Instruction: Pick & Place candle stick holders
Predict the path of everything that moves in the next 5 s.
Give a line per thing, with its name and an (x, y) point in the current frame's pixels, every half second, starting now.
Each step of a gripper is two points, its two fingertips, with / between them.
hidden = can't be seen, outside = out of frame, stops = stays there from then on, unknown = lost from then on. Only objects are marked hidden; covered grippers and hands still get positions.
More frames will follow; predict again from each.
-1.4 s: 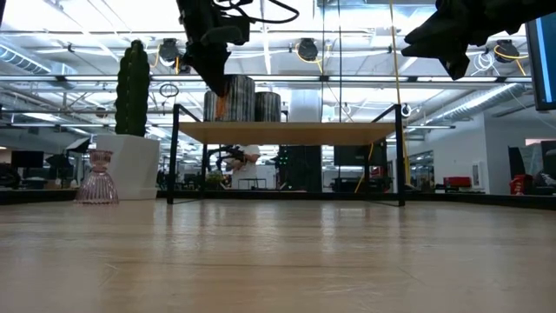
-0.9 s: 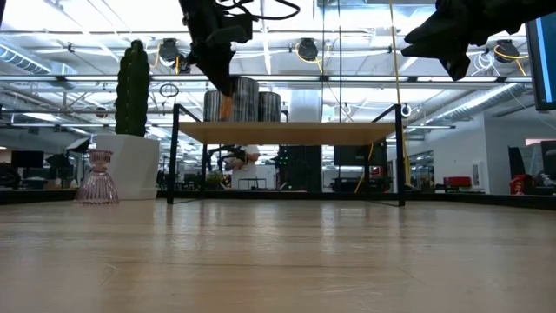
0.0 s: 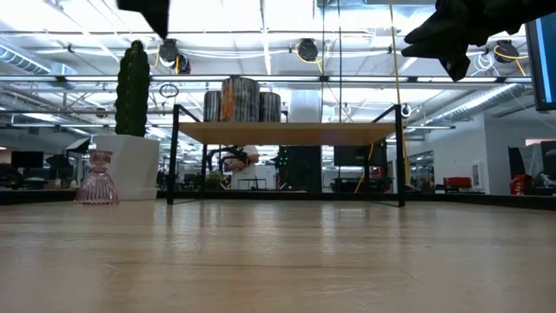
pink ribbed glass candlestick holder: (98, 178) (98, 178) (98, 178) (98, 178) (98, 178) (85, 178) (84, 178) (76, 152) (164, 61) (232, 36) (274, 44)
robot's left gripper: (161, 42)/(162, 42) (101, 91)/(102, 91) (95, 125)/(103, 128) (98, 145)/(106, 149) (102, 149)/(108, 154) (87, 166)/(92, 172) (90, 168)/(91, 169) (73, 131)/(74, 132) (146, 37)/(147, 35) (221, 17)/(222, 13) (258, 21)/(259, 18)
robot's right gripper: (403, 42)/(403, 52) (404, 42)/(403, 52) (404, 42)/(403, 52) (403, 42)/(403, 52) (403, 42)/(403, 52) (403, 42)/(403, 52) (403, 42)/(403, 52) (402, 40)/(402, 50) outside/(379, 6) outside/(325, 10) (293, 7)/(295, 30)

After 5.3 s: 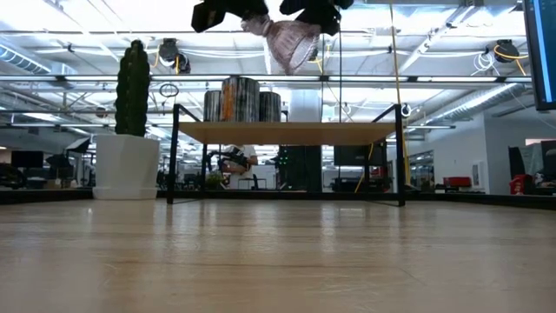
pink ribbed glass candlestick holder: (285, 42) (302, 34) (306, 36) (307, 41) (308, 45) (311, 51) (314, 56) (320, 65) (328, 81) (337, 97) (343, 108)
robot's left gripper: (265, 19)/(266, 15) (281, 9)/(282, 6) (284, 19)/(286, 16) (287, 16)/(288, 12) (285, 20)/(289, 7) (270, 7)/outside (201, 34)/(210, 14) (179, 35)/(189, 18) (172, 33)/(182, 15) (173, 34)/(184, 16) (176, 36)/(187, 19)
robot's right gripper: (282, 15)/(285, 39) (275, 21)/(279, 47) (278, 34)/(281, 55) (282, 39)/(283, 52) (282, 41)/(284, 52) (291, 56)/(293, 64) (295, 45)/(300, 48) (296, 57)/(302, 59) (304, 75)/(311, 77) (320, 84)/(328, 86) (335, 105)/(343, 105)

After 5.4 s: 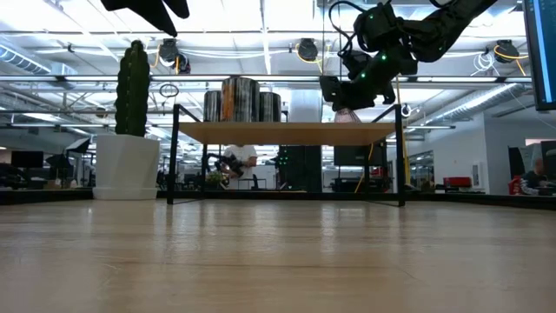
robot's right gripper: (334, 106)/(342, 107) (338, 112)/(347, 113) (336, 113)/(346, 114) (340, 109)/(349, 110) (341, 111)/(351, 112) (339, 113)/(354, 114) (345, 86)/(360, 89) (351, 13)/(352, 32) outside outside outside

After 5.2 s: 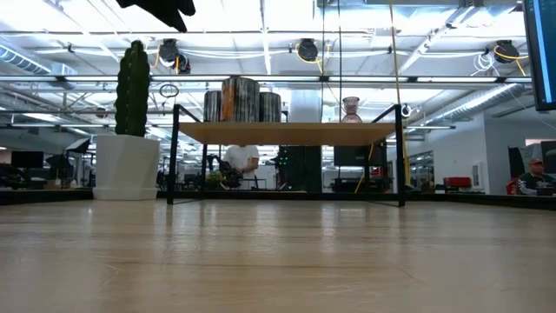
pink ribbed glass candlestick holder: hidden hidden hidden hidden hidden hidden hidden hidden (486, 63) (430, 53) (364, 41)
robot's left gripper: (187, 32)/(195, 17) (179, 23)/(189, 4) (184, 10)/outside (184, 10)/outside (184, 10)/outside (184, 10)/outside (185, 10)/outside (185, 10)/outside outside outside outside
robot's right gripper: outside outside outside outside outside outside outside outside outside (413, 23)/(413, 27) (380, 21)/(380, 25)

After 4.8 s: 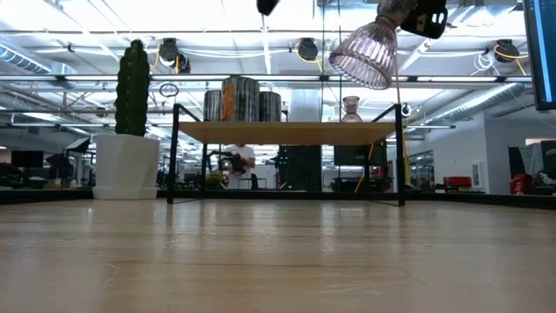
pink ribbed glass candlestick holder: (373, 43) (369, 42) (363, 35) (357, 37) (347, 35) (338, 30) (336, 30) (334, 30) (333, 27) stops
robot's left gripper: outside (372, 2)/outside (356, 14)/outside (369, 16)/outside (375, 41)/(395, 0) (381, 30)/outside (381, 29)/outside (354, 30)/(363, 4) (347, 31)/(355, 9) stops
robot's right gripper: (388, 22)/(388, 26) (375, 16)/(375, 20) (384, 16)/(384, 20) (373, 11)/(373, 16) outside/(358, 3) (375, 14)/(374, 19) (375, 13)/(374, 24) (365, 3)/(365, 18) outside/(356, 5) outside/(359, 2) outside/(360, 5)

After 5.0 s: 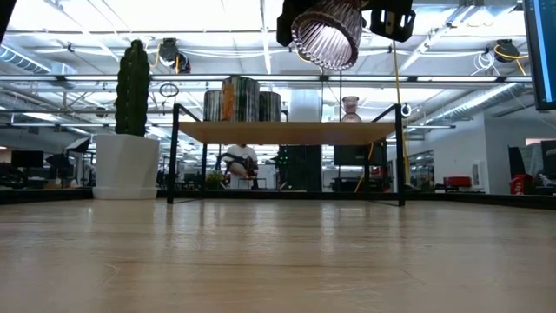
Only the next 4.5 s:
pink ribbed glass candlestick holder: (333, 25) (331, 26) (330, 27) (321, 33) (277, 58) (269, 52) (318, 37) (340, 39) (332, 53) (336, 54)
robot's left gripper: (346, 33)/(353, 10) (346, 32)/(353, 9) (350, 26)/(358, 2) (343, 36)/(350, 12) (312, 55)/(318, 35) (297, 60)/(303, 40) (370, 4)/outside (333, 30)/(343, 21) (336, 34)/(348, 28) (333, 47)/(345, 45)
robot's right gripper: outside/(360, 5) outside outside outside/(361, 8) outside/(370, 14) outside/(387, 1) outside outside outside outside

